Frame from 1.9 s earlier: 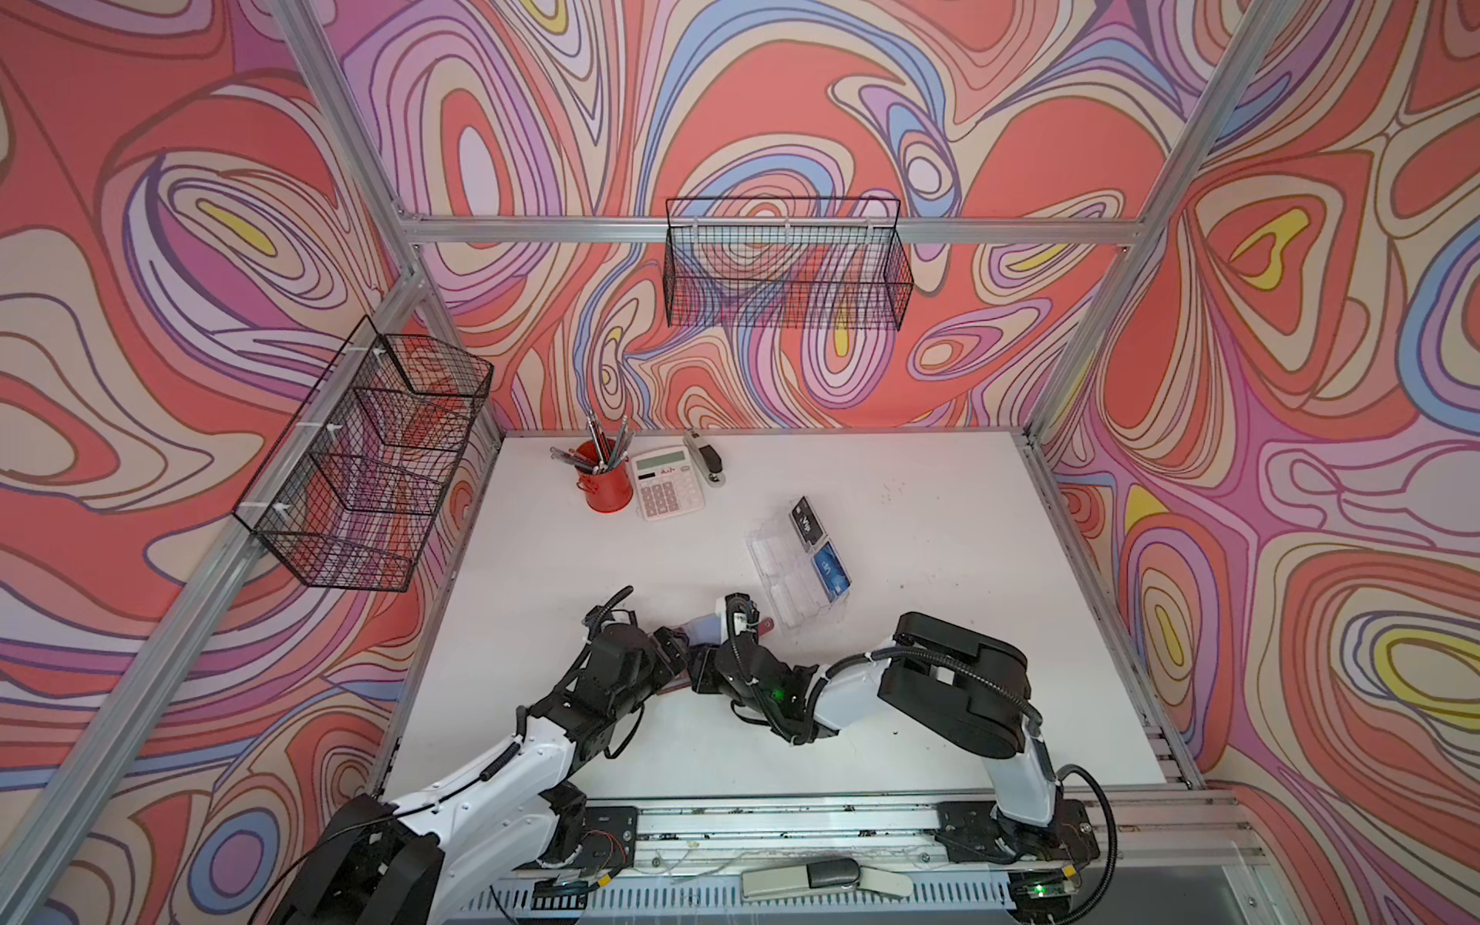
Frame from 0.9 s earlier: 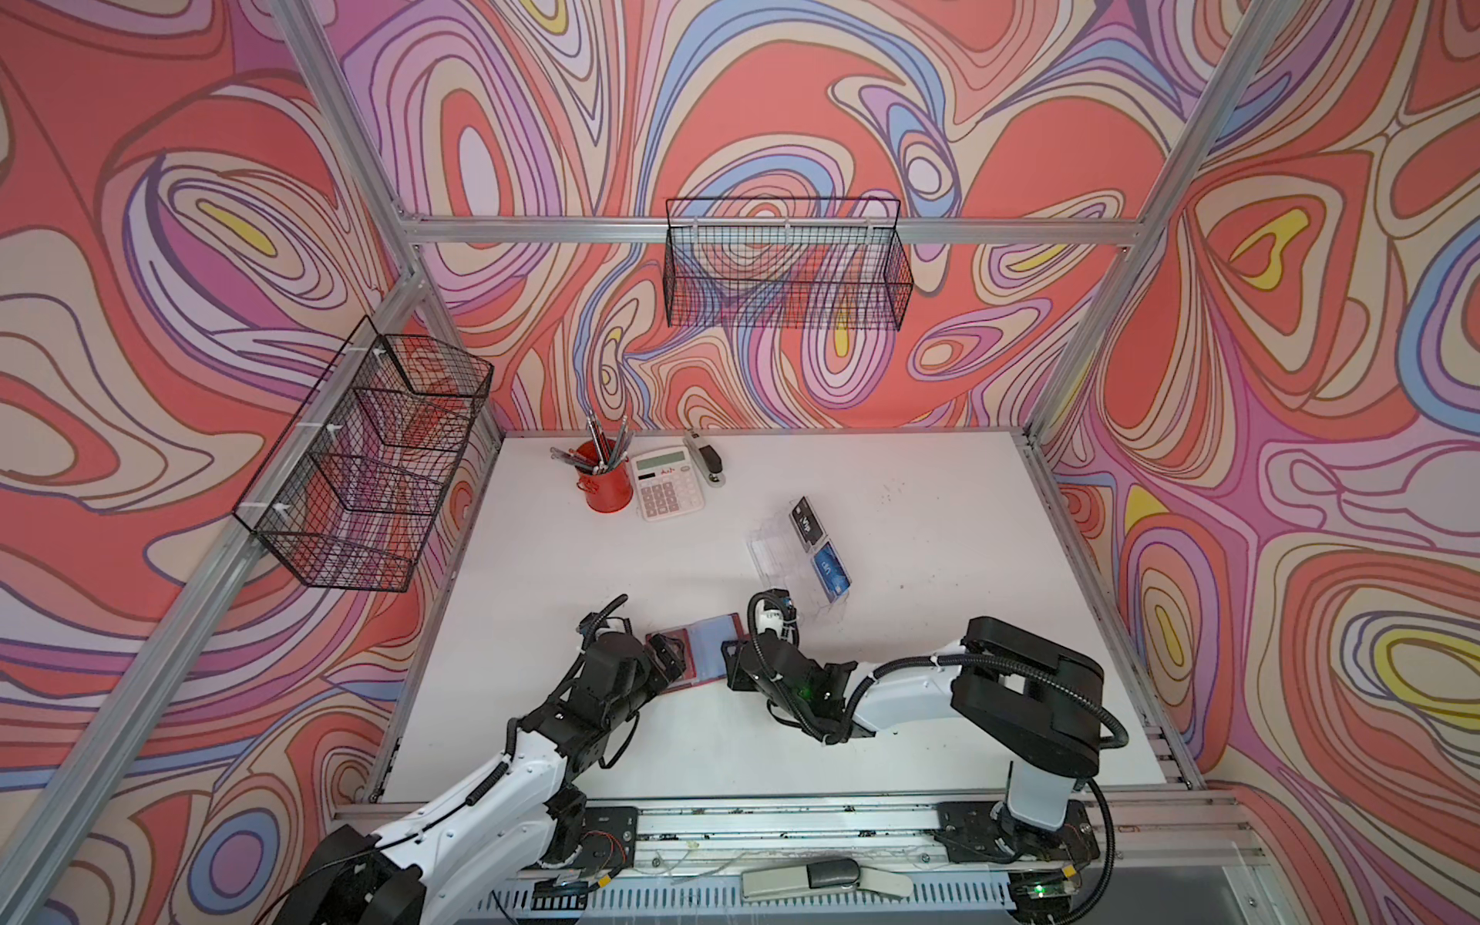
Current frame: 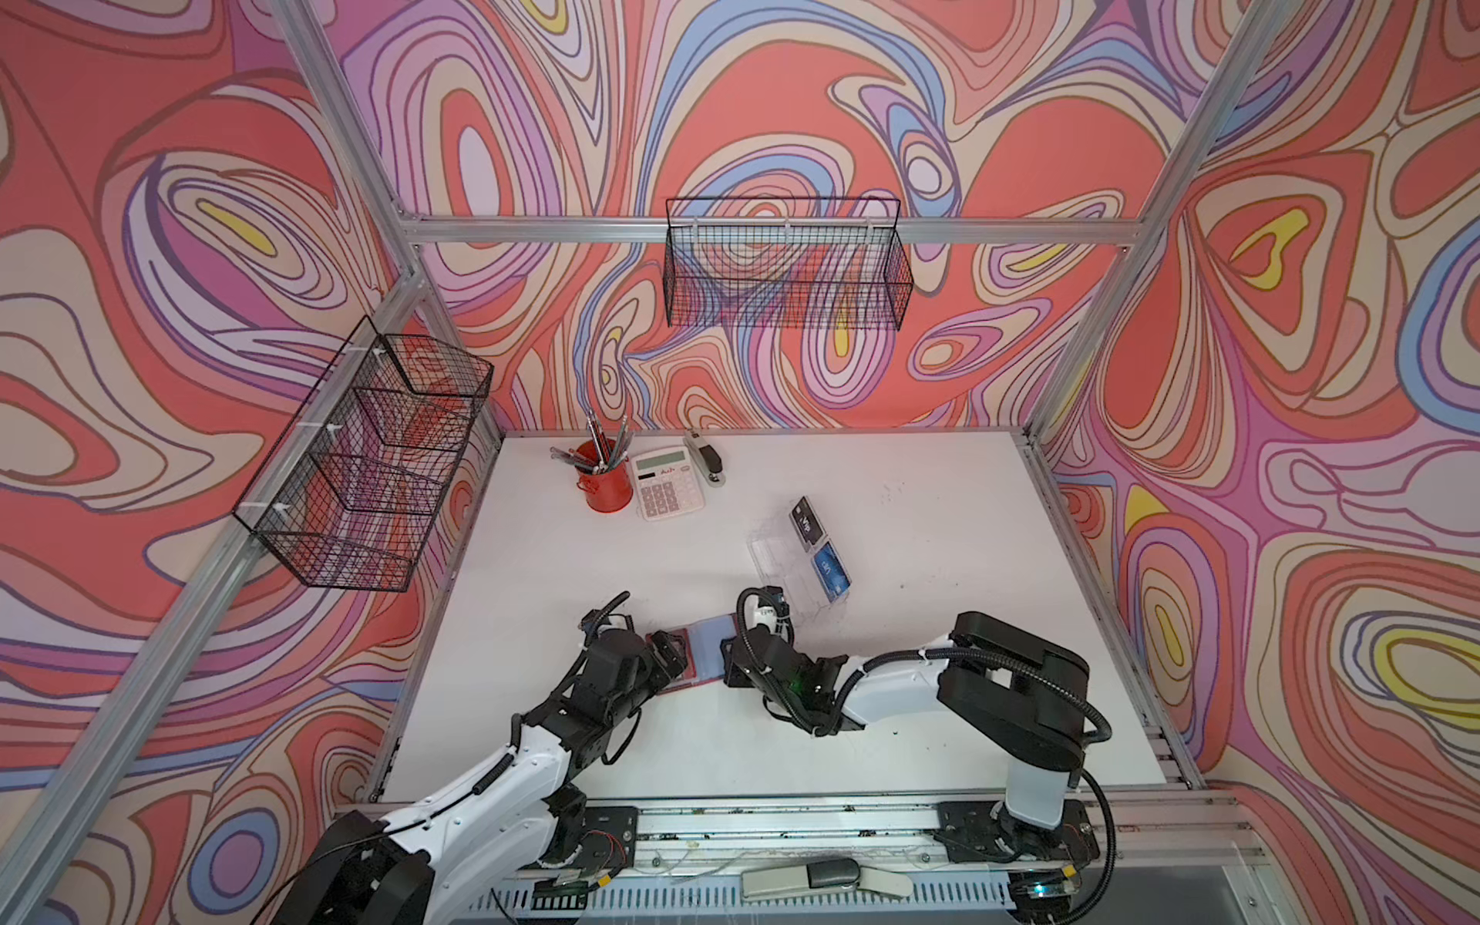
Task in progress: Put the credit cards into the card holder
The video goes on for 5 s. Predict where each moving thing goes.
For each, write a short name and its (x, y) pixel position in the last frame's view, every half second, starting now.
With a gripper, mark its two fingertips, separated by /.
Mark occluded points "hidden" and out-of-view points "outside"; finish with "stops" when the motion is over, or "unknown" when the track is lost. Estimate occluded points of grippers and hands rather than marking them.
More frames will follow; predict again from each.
robot's left gripper: (649, 671)/(682, 642) (649, 669)/(683, 641) (650, 669)/(683, 641) (640, 662)/(661, 647) (648, 666)/(666, 654) (662, 658)/(669, 653) (662, 635)/(672, 628) (654, 645)/(666, 637) (661, 648)/(663, 647) (667, 646)/(667, 646) (674, 642)/(674, 642)
robot's right gripper: (722, 643)/(736, 644) (720, 645)/(733, 646) (695, 645)/(707, 645) (686, 650)/(695, 650) (676, 657)/(684, 657) (674, 662)/(678, 662) (673, 666)/(676, 666) (673, 666)/(677, 666) (674, 667)/(677, 667) (684, 647)/(697, 648) (693, 659)/(707, 661)

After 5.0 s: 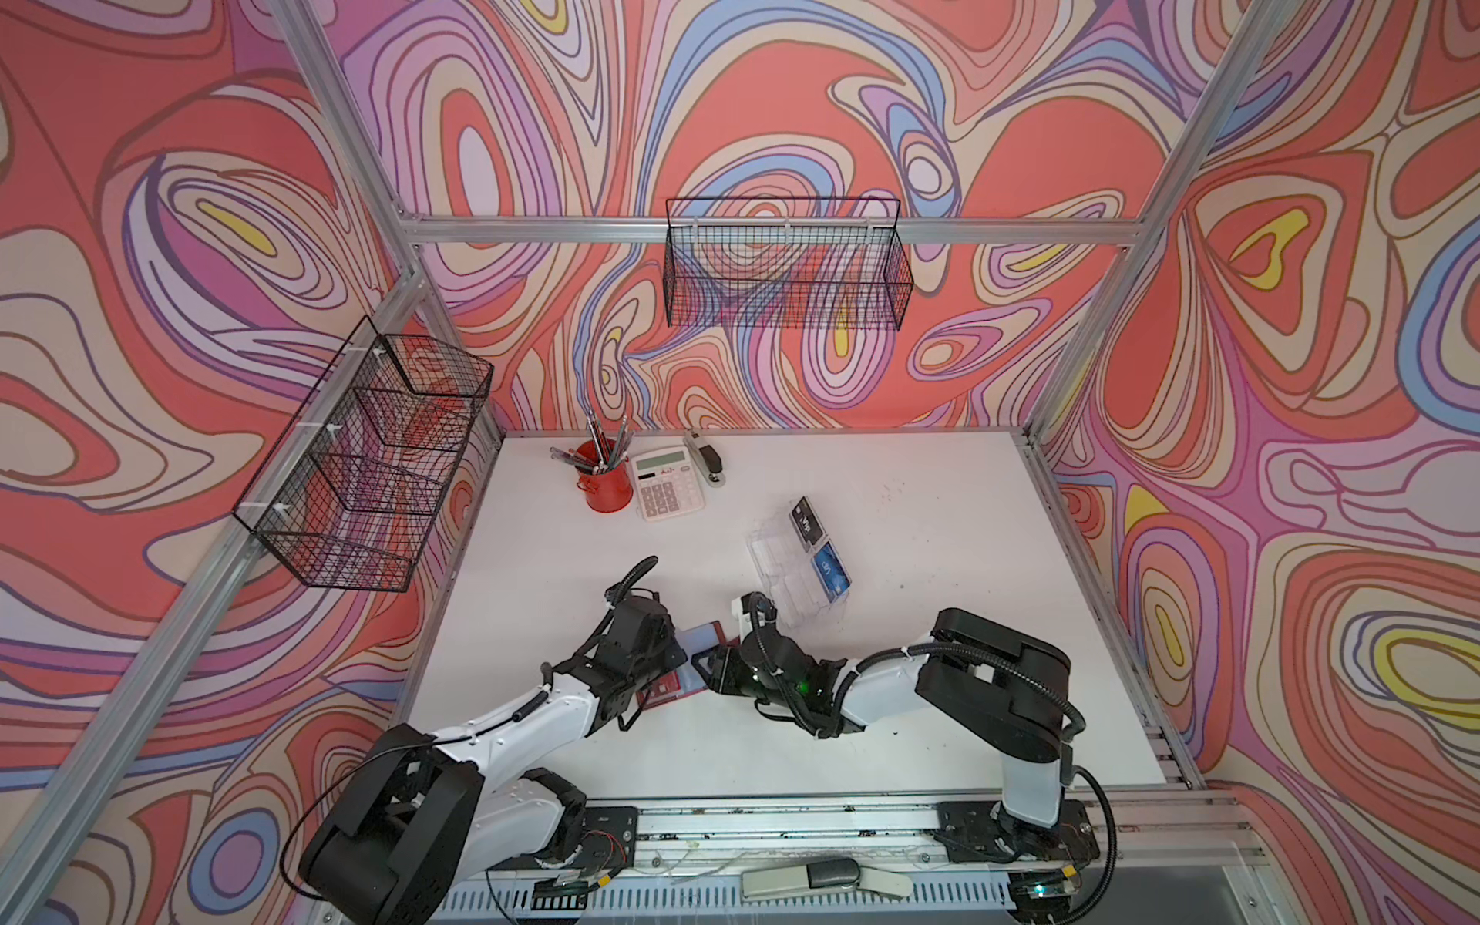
robot's left gripper: (674, 642)/(674, 642) (676, 641)/(676, 641) (683, 647)/(683, 647) (684, 646)/(684, 646) (684, 646)/(684, 646) (678, 645)/(688, 639) (608, 648)/(639, 623) (607, 671)/(640, 644) (614, 679)/(644, 652) (627, 675)/(646, 656) (637, 672)/(649, 661)
robot's right gripper: (693, 659)/(707, 661) (699, 655)/(715, 658) (702, 654)/(719, 659) (697, 659)/(712, 665) (706, 661)/(720, 666) (693, 661)/(703, 663) (649, 669)/(658, 669) (655, 676)/(666, 675) (651, 657)/(658, 657) (645, 672)/(649, 672) (665, 669)/(671, 669)

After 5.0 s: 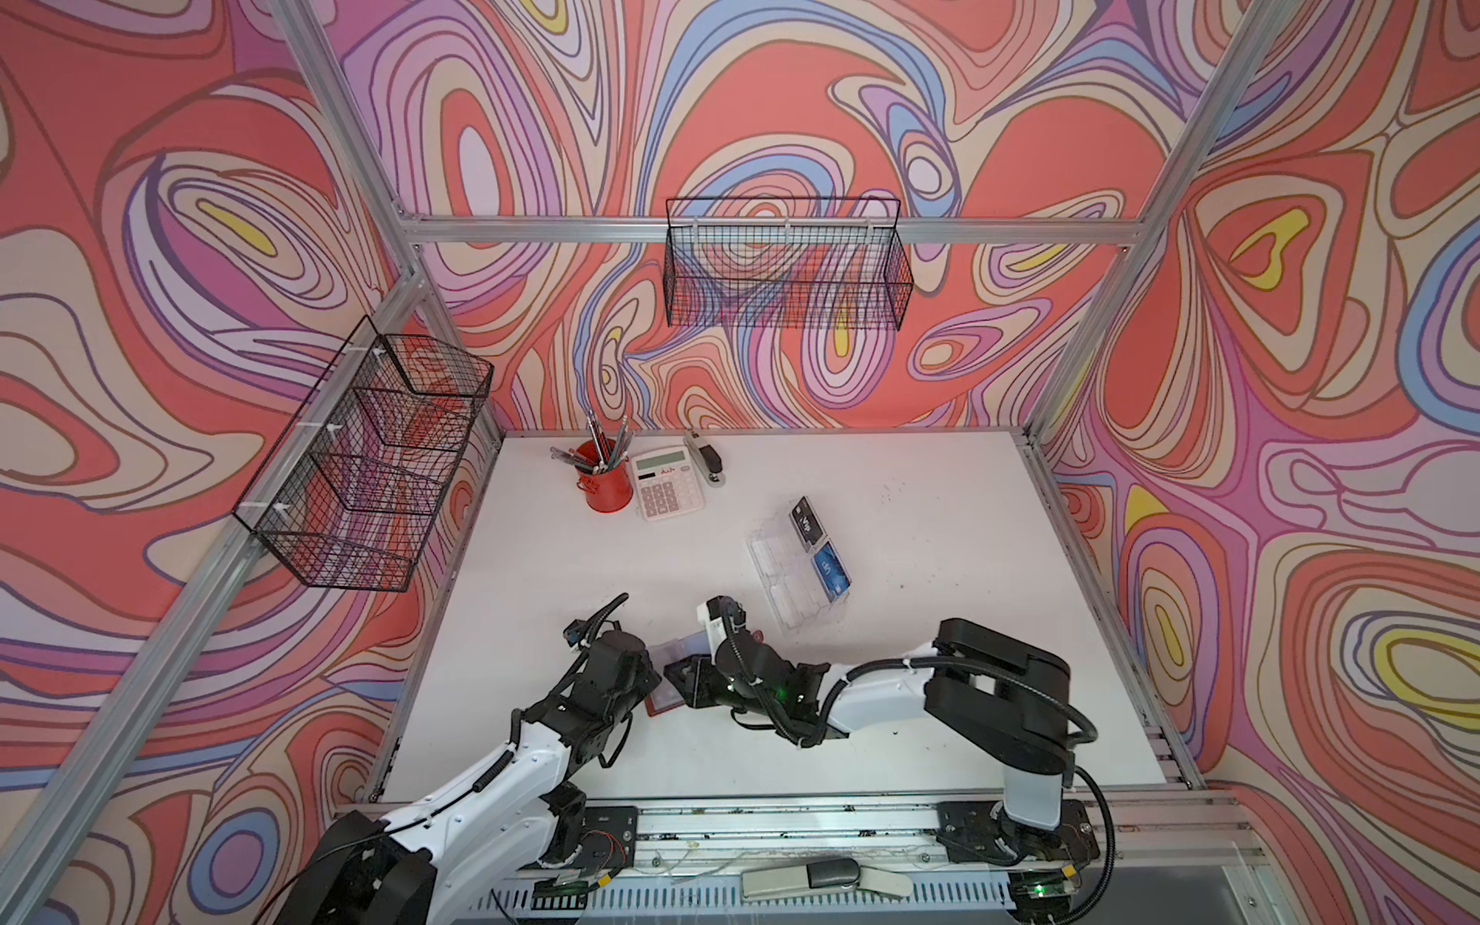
red card holder: (689, 671) (724, 666) stops
robot's left gripper: (637, 672)/(649, 661) (667, 666)/(678, 659) (651, 650)/(672, 638) (646, 653)/(671, 641) (649, 653)/(675, 642) (653, 659)/(680, 649) (658, 657)/(685, 647) stops
robot's right gripper: (665, 669)/(671, 669) (776, 536)/(810, 541) (837, 544)/(868, 545) (826, 556)/(857, 553) (823, 569)/(847, 567) (822, 573)/(841, 572) (833, 570)/(854, 569) (824, 575)/(839, 574) (822, 577)/(838, 577) (815, 572)/(830, 572) (812, 567)/(827, 567)

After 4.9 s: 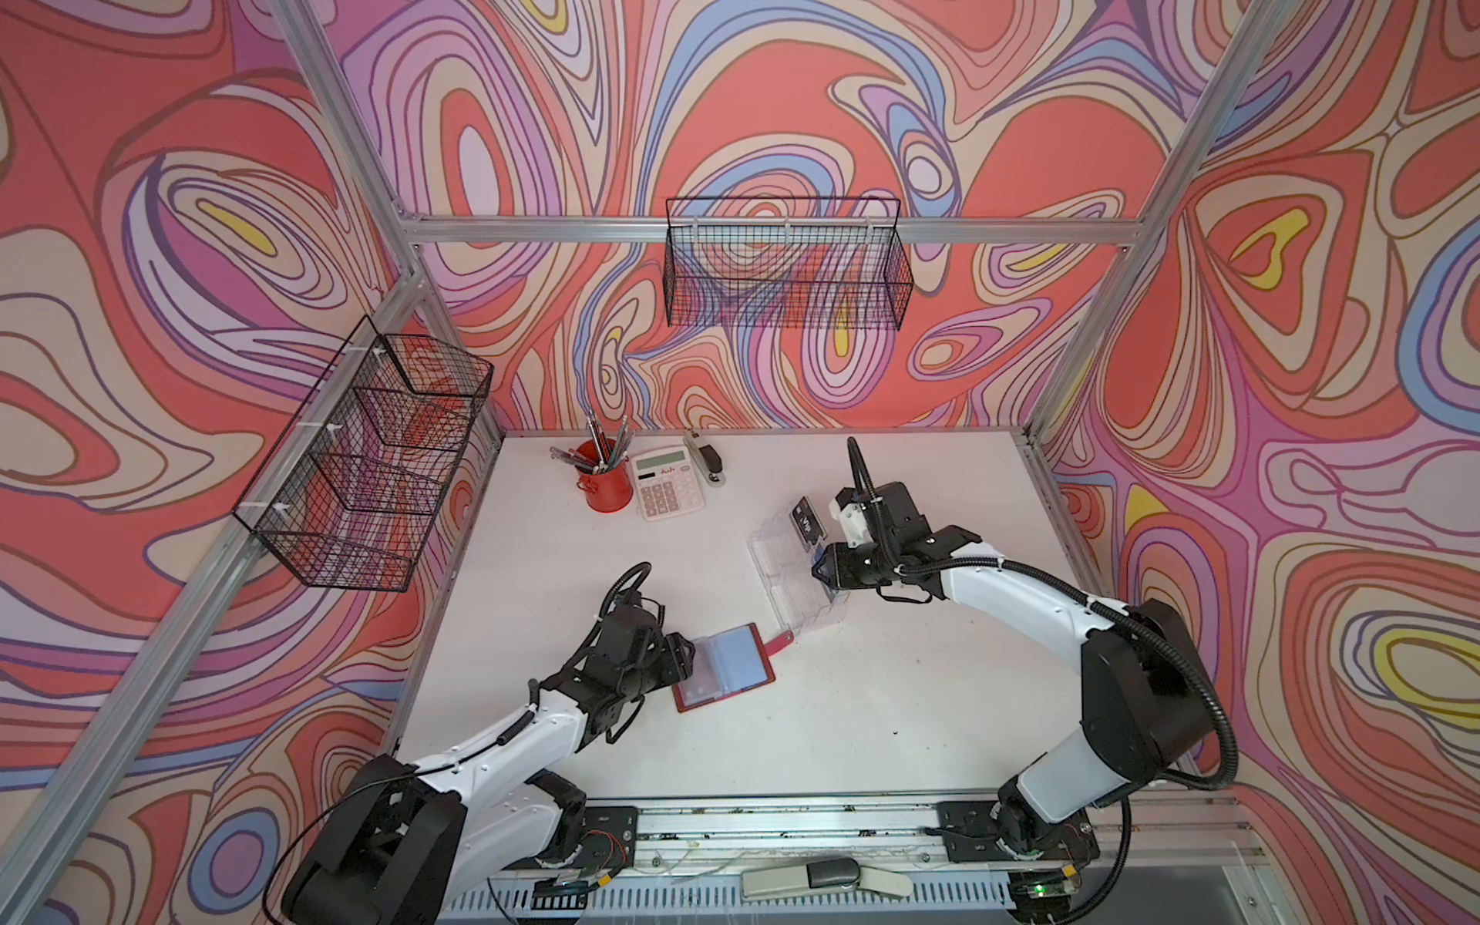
white credit card: hidden (814, 569) (821, 557) (859, 546) (857, 556) (795, 600) (734, 643) (724, 651) stops
robot's left gripper: (665, 658)/(693, 648) (667, 656)/(695, 647) (670, 655)/(699, 645) (672, 656)/(701, 646) (659, 652)/(687, 641) (643, 644)/(669, 630) (646, 655)/(670, 638) (651, 653)/(666, 641) (658, 651)/(673, 640) (662, 657)/(676, 646) (661, 665)/(676, 654)
robot's right gripper: (813, 572)/(827, 571) (817, 561)/(827, 561) (830, 555)/(832, 555) (846, 552)/(846, 552) (901, 547)/(901, 547) (757, 641)/(757, 641) (737, 651)/(737, 651) (716, 660)/(716, 660) (742, 652)/(742, 652) stops

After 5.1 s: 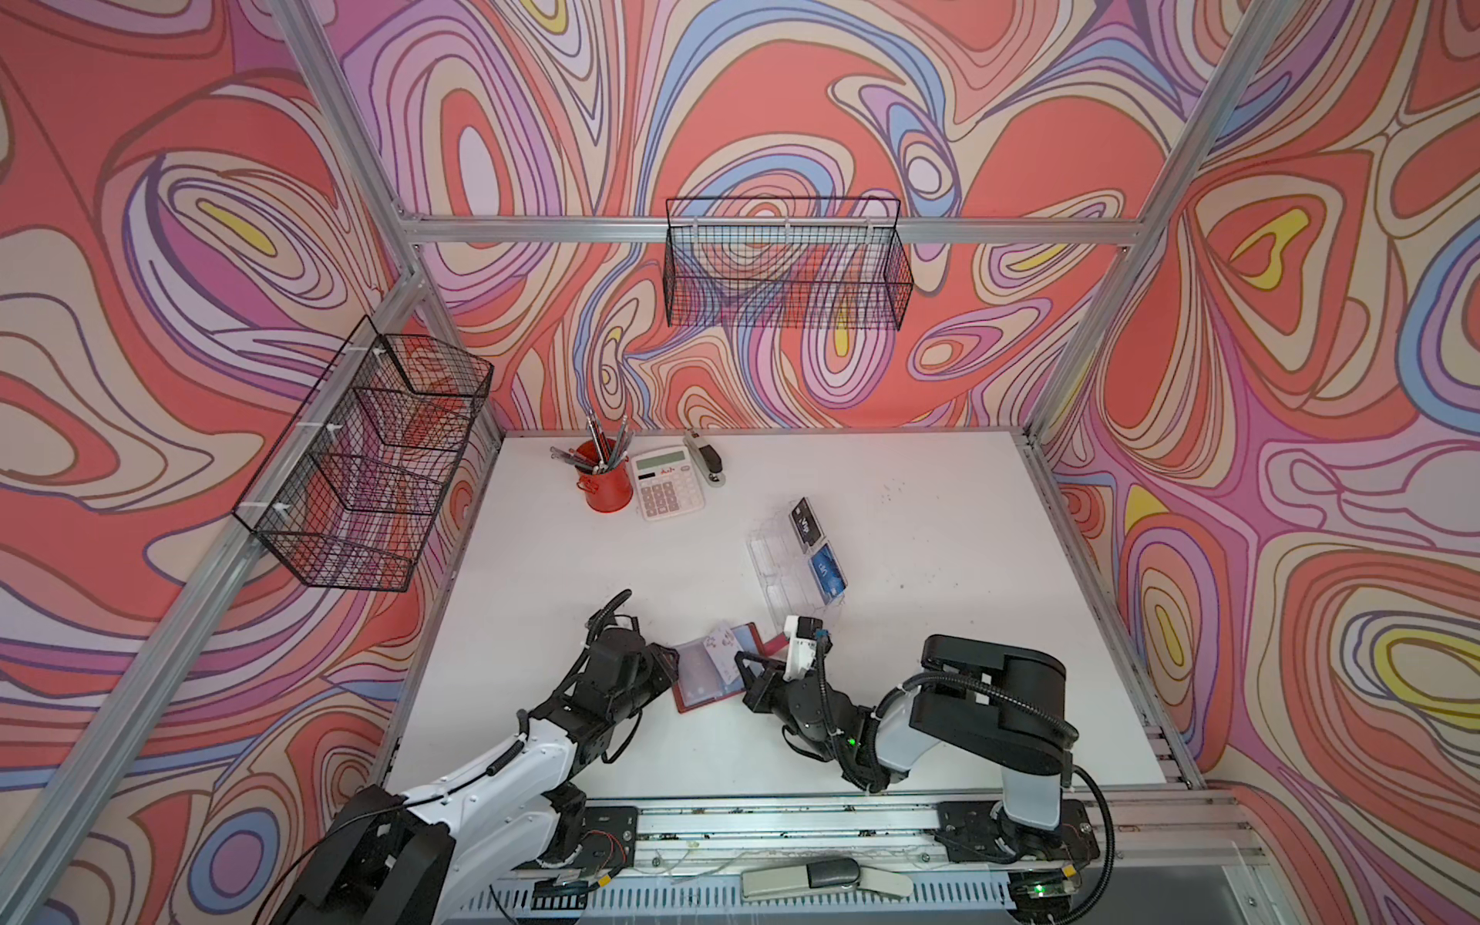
white credit card: (721, 647) (719, 654) (710, 656) (704, 659) (700, 663) (699, 668) (696, 672) stops
robot's right gripper: (738, 656)/(738, 656) (739, 662)/(739, 662) (729, 663)/(729, 663) (722, 666)/(722, 666) (726, 673)/(735, 675) (742, 663)/(763, 668) (703, 659)/(724, 662) (693, 665)/(710, 666) (688, 666)/(703, 667) (692, 671)/(709, 673) (745, 658)/(769, 663)

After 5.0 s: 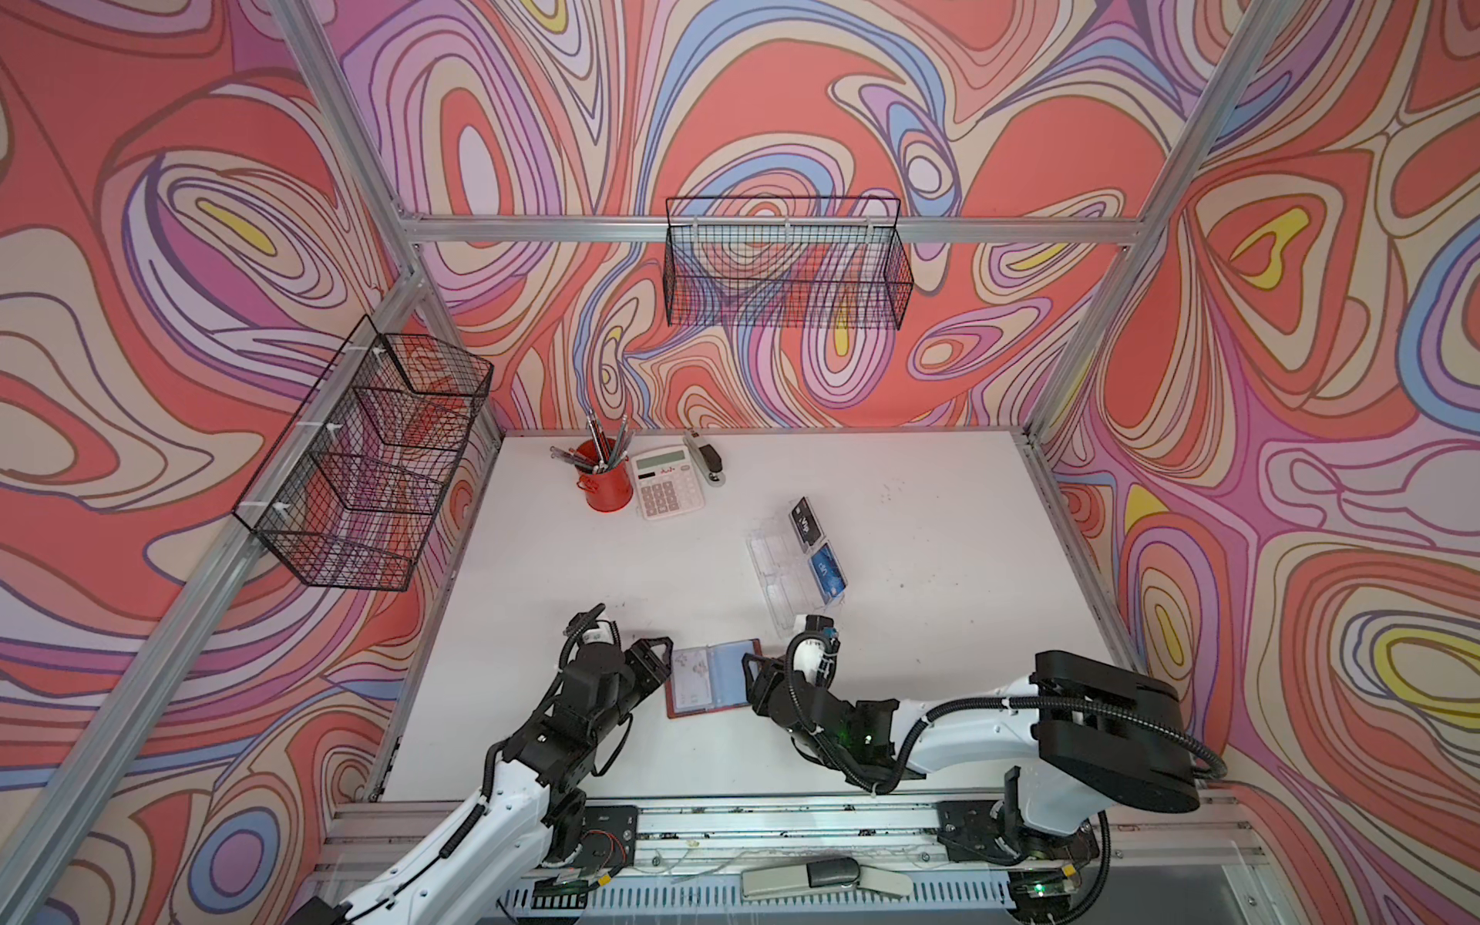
robot's right gripper: (745, 658)/(769, 663) (749, 663)/(774, 667) (734, 661)/(753, 663) (730, 666)/(752, 668) (724, 665)/(746, 666) (724, 664)/(741, 665) (734, 662)/(753, 663) (733, 664)/(751, 664) (715, 657)/(733, 658) (713, 638)/(733, 640) (708, 652)/(726, 652)

